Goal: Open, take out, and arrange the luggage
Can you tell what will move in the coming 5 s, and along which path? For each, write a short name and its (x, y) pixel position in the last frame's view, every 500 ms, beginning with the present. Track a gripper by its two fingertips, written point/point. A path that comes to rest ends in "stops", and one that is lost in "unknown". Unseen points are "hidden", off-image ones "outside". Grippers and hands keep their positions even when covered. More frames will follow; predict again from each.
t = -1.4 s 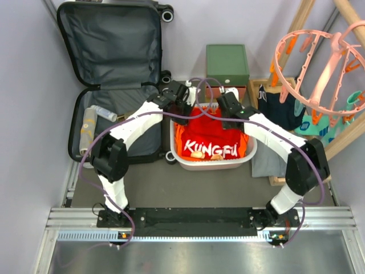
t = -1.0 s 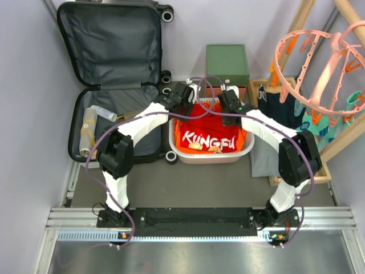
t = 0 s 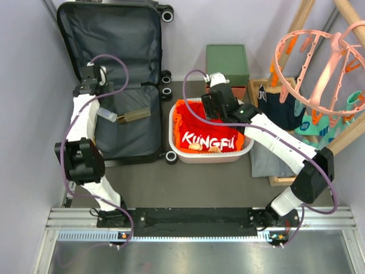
white laundry basket: (211, 131) (211, 131) (211, 131) (211, 131) (211, 131) (211, 131) (211, 131) (211, 131) (214, 153) (217, 167) (217, 168)
red and orange Kungfu garment: (209, 127) (209, 127) (209, 127) (209, 127) (209, 127) (209, 127) (209, 127) (209, 127) (214, 151) (217, 164) (217, 166)
grey and yellow towel: hidden hidden hidden hidden (168, 100) (200, 123) (211, 133) (210, 135) (215, 160) (219, 173) (220, 175)
robot's left gripper: (95, 105)/(110, 104) (80, 131)/(94, 133) (89, 136)/(91, 136) (85, 116)/(85, 116) (174, 101)/(174, 101) (209, 133)/(209, 135) (201, 120)/(206, 137) (148, 97)/(162, 105) (125, 95)/(142, 102) (117, 100)/(134, 105) (116, 100)/(134, 105)
robot's right gripper: (208, 110)/(220, 107) (208, 114)/(219, 110) (208, 115)/(220, 111) (208, 115)/(221, 111) (231, 108)/(246, 106) (246, 108)/(262, 108) (233, 116)/(246, 114) (205, 151)/(209, 148) (204, 175)/(206, 172) (215, 198)/(217, 195) (210, 129)/(219, 124)

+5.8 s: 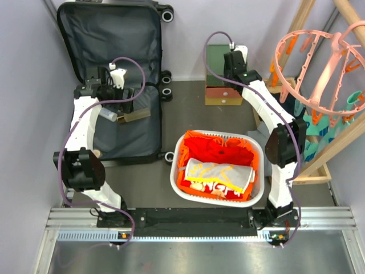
amber bottle with gold cap: (134, 115) (134, 115) (134, 115) (134, 115) (134, 115) (134, 115) (134, 115) (136, 117) (142, 89) (149, 90) (151, 91)
green drawer with white knob: (227, 72) (227, 72) (227, 74) (226, 79) (228, 91) stops
robot's left gripper: (115, 106)/(133, 110) (115, 106)/(133, 111) (115, 106)/(133, 111) (114, 106)/(131, 110) (114, 105)/(131, 109) (117, 100)/(130, 110) (132, 112)/(135, 121) (134, 118)/(137, 124) (139, 87)/(145, 92) (152, 90)/(155, 94) (155, 91)/(157, 94)
robot's right gripper: (229, 81)/(236, 81) (225, 80)/(232, 80) (227, 81)/(228, 81) (227, 88)/(227, 88) (229, 103)/(230, 103) (217, 107)/(231, 105) (218, 108)/(234, 105) (217, 108)/(233, 104) (178, 96)/(195, 88) (149, 78)/(162, 75) (146, 77)/(151, 76)

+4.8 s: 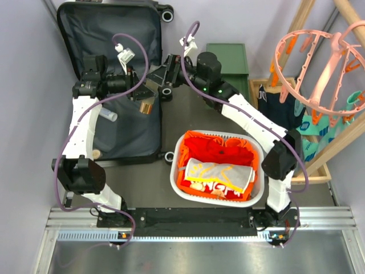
amber bottle with gold cap: (151, 90) (152, 91) (200, 78) (222, 77) hidden hidden hidden hidden hidden hidden hidden
white and pale blue bottle: (104, 113) (104, 113) (104, 113) (104, 113) (104, 113) (104, 113) (104, 113) (104, 113) (104, 113) (104, 115) (116, 113)
robot's left gripper: (154, 91)/(157, 94) (154, 92)/(157, 96) (139, 88)/(152, 95) (136, 92)/(150, 99) (136, 94)/(150, 101) (135, 94)/(150, 101) (110, 96)/(130, 96) (93, 122)/(107, 113) (100, 116)/(110, 106) (105, 117)/(108, 113) (112, 113)/(118, 108)
robot's right gripper: (145, 77)/(157, 76) (146, 78)/(152, 77) (193, 68)/(201, 68) (221, 61)/(230, 58) (225, 75)/(232, 69) (221, 85)/(228, 77) (218, 86)/(228, 76) (208, 82)/(221, 71) (211, 96)/(223, 86) (211, 98)/(223, 88) (191, 98)/(206, 86)

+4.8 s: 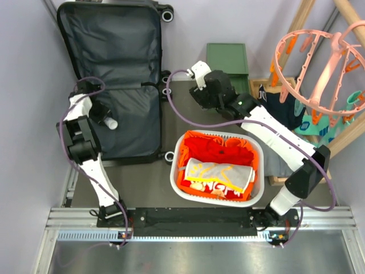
white and pale blue bottle: (105, 118) (134, 104) (155, 94) (158, 94) (187, 84) (218, 81) (222, 93) (224, 96) stops
robot's left gripper: (108, 124)/(113, 119) (142, 99)/(149, 98) (158, 98)/(163, 100) (160, 98)/(165, 99) (146, 95)/(161, 97) (134, 94)/(151, 96) (133, 94)/(151, 96) (129, 93)/(148, 96) (113, 125)/(121, 128) (113, 155)/(116, 158) (113, 143)/(116, 145)
robot's right gripper: (202, 99)/(215, 88) (161, 98)/(177, 84) (156, 81)/(168, 82) (156, 85)/(158, 86) (184, 79)/(191, 78) (213, 71)/(221, 67) (217, 87)/(224, 81) (218, 92)/(228, 82) (217, 87)/(230, 77) (216, 95)/(230, 85) (215, 99)/(229, 89)

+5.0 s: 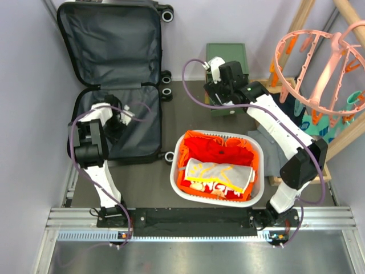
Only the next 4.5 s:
white and pale blue bottle: (222, 96) (221, 96) (221, 95) (220, 92) (219, 86) hidden hidden hidden hidden hidden
green drawer with white knob: (230, 98) (230, 97) (229, 96) (229, 93) (227, 81) (229, 68) stops
robot's left gripper: (113, 143)/(116, 145) (89, 133)/(92, 134) (93, 146)/(97, 147) (106, 138)/(110, 139) (105, 137)/(109, 138) (104, 137)/(108, 138) (101, 136)/(111, 138) (110, 120)/(128, 126) (108, 143)/(128, 149) (104, 146)/(125, 149)
robot's right gripper: (215, 99)/(229, 89) (218, 102)/(233, 93) (226, 119)/(232, 116) (221, 113)/(224, 112) (216, 98)/(218, 98) (224, 78)/(226, 78) (218, 85)/(233, 80) (213, 109)/(231, 98) (235, 131)/(256, 125) (240, 135)/(262, 131)

